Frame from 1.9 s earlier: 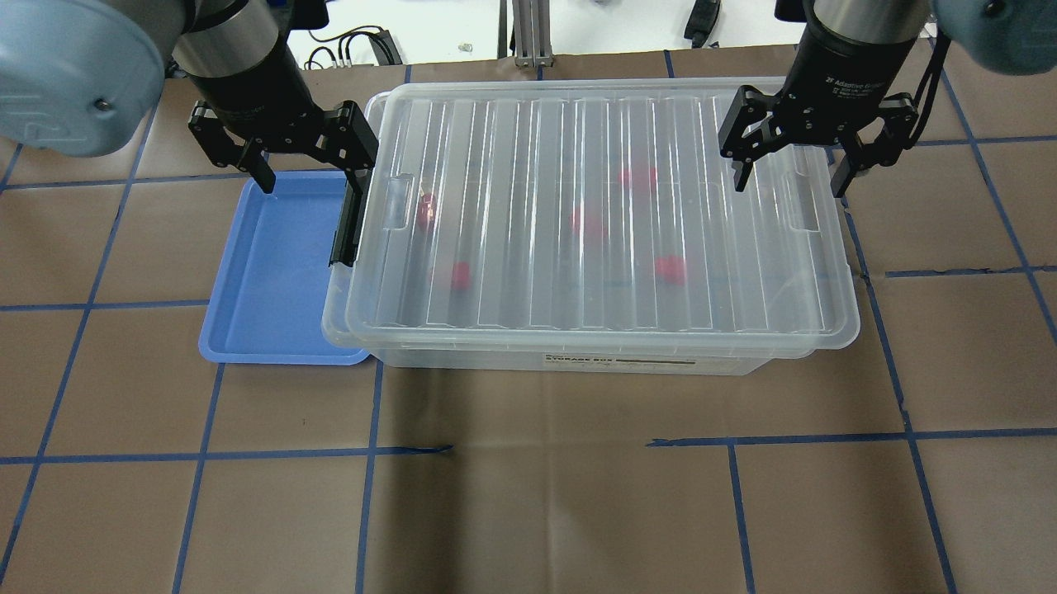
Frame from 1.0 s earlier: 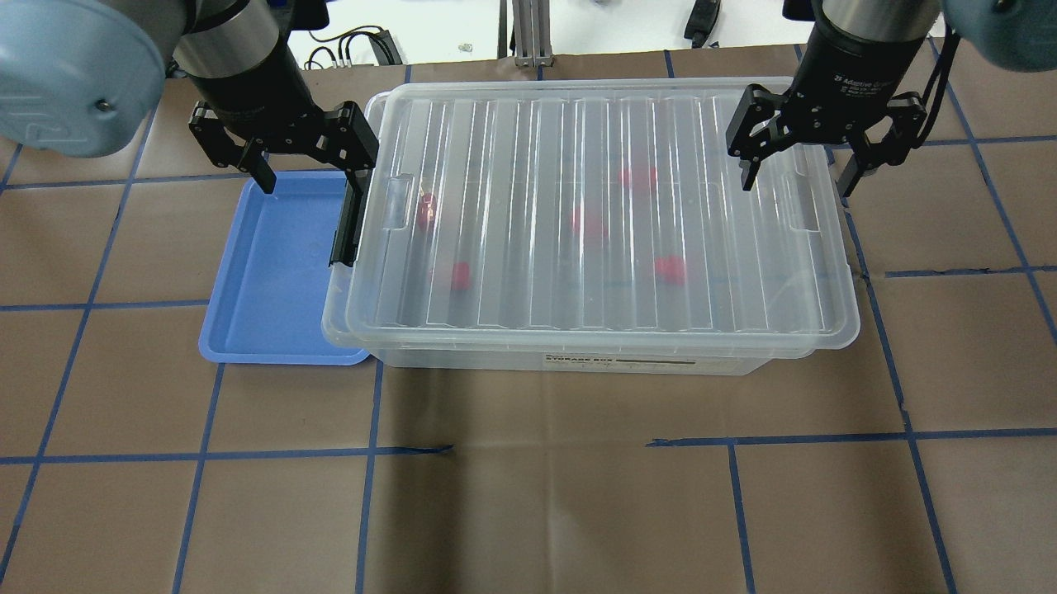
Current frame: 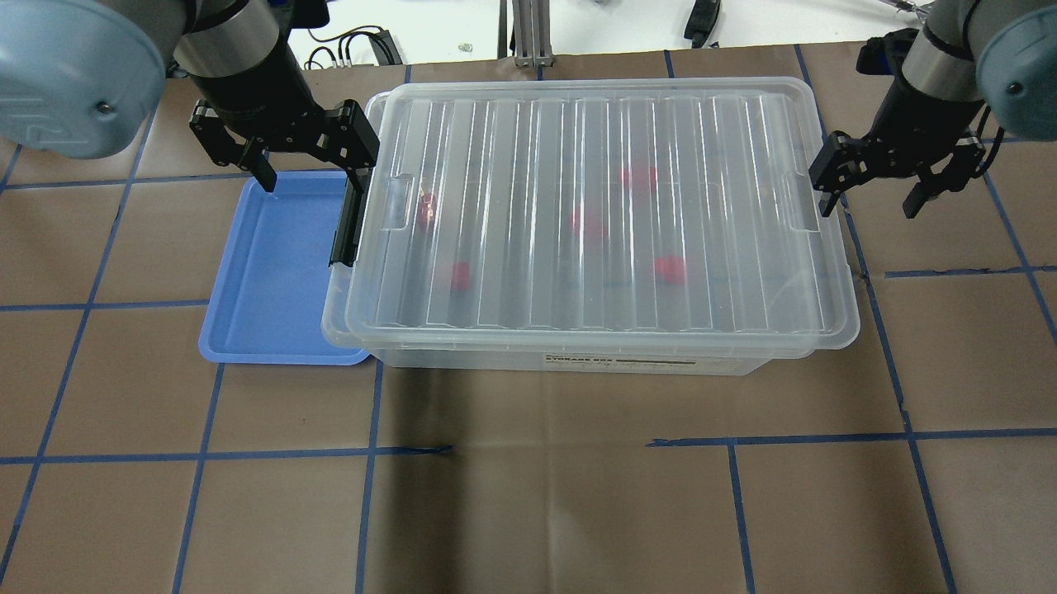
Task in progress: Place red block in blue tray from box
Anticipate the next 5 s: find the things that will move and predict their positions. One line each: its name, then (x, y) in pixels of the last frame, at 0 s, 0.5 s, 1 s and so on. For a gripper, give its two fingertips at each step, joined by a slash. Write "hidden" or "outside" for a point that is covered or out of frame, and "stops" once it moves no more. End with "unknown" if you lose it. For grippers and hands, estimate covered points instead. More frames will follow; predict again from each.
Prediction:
clear plastic box lid: (601, 210) (601, 210) (609, 210) (631, 210) (670, 210) (707, 212) (730, 212) (750, 211) (768, 210) stops
robot's left gripper: (277, 185)/(359, 186) (278, 185)/(360, 186) (280, 184)/(361, 185) (280, 184)/(362, 185) (286, 178)/(366, 184) (299, 165)/(356, 203) (324, 165)/(338, 224) (357, 168)/(354, 228) (416, 203)/(411, 259) (440, 227)/(436, 279) (452, 246)/(448, 294)
robot's right gripper: (826, 211)/(904, 213) (815, 237)/(889, 236) (826, 237)/(898, 232) (852, 234)/(923, 226) (894, 235)/(966, 222) (934, 240)/(1004, 226) (973, 237)/(1043, 219) (1000, 228)/outside (1037, 198)/outside (941, 156)/(1038, 154) (784, 157)/(875, 163)

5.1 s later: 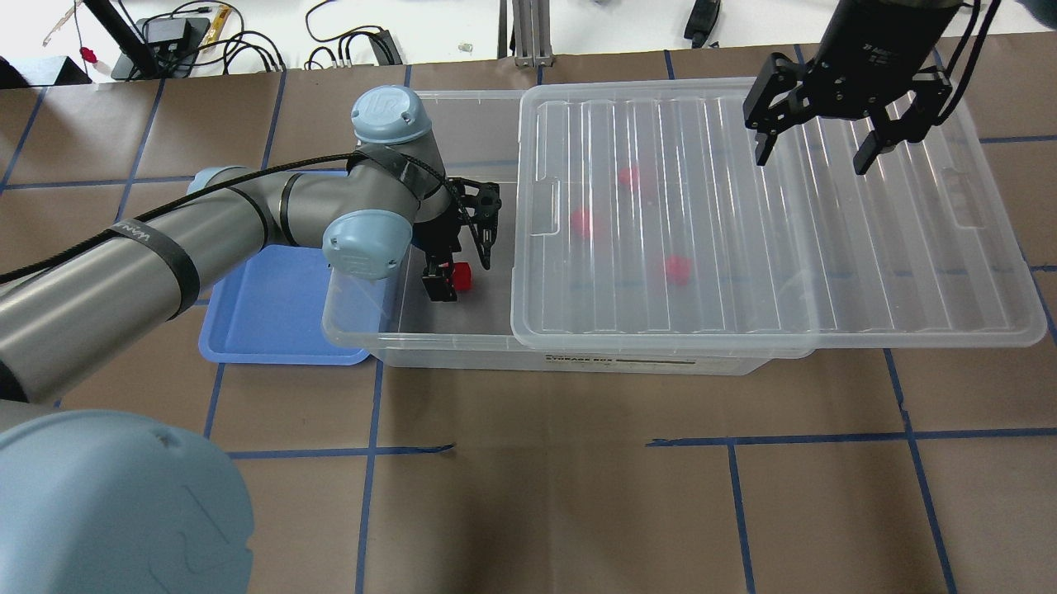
clear plastic box lid: (768, 210) (768, 210) (768, 210) (768, 210) (768, 210) (768, 210) (768, 210) (768, 210) (754, 210) (734, 209) (688, 208)
red block: (451, 276) (451, 274) (445, 246) (376, 215) (301, 211) (271, 227) (281, 252) (293, 271) stops
robot's left gripper: (453, 249)/(450, 297) (455, 264)/(453, 285) (449, 240)/(448, 260) (395, 208)/(396, 231) (285, 202)/(287, 224) (275, 220)/(270, 241) (287, 246)/(282, 265) (299, 267)/(294, 285) (301, 242)/(292, 282) (282, 204)/(273, 257) (289, 177)/(296, 233)
robot's right gripper: (765, 161)/(856, 169) (748, 170)/(839, 177) (761, 171)/(854, 176) (759, 168)/(851, 173) (759, 170)/(851, 173) (849, 158)/(943, 158) (1019, 169)/outside (1048, 208)/outside (1016, 234)/outside (984, 235)/outside (934, 226)/(1005, 228)

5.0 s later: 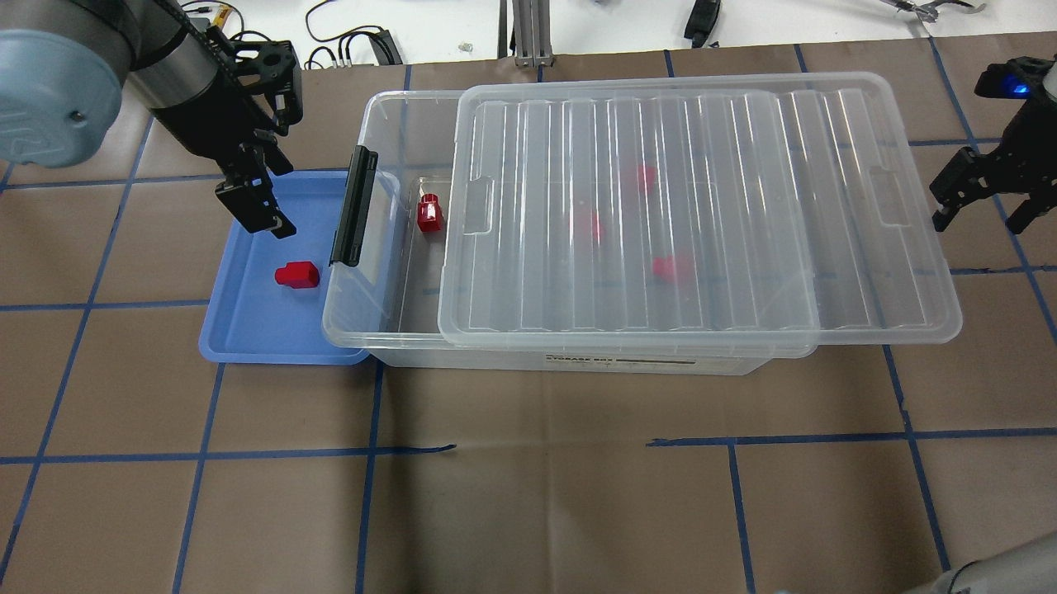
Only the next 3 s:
clear plastic box lid: (692, 208) (652, 208) (632, 208) stops
robot's left gripper: (288, 177)/(291, 234) (291, 177)/(332, 223) (265, 183)/(339, 199) (243, 200)/(330, 195) stops
robot's right gripper: (938, 227)/(1010, 229) (897, 221)/(966, 222) (867, 220)/(934, 218) (861, 214)/(928, 212) (822, 186)/(900, 184) (755, 196)/(841, 200) (735, 204)/(822, 209)

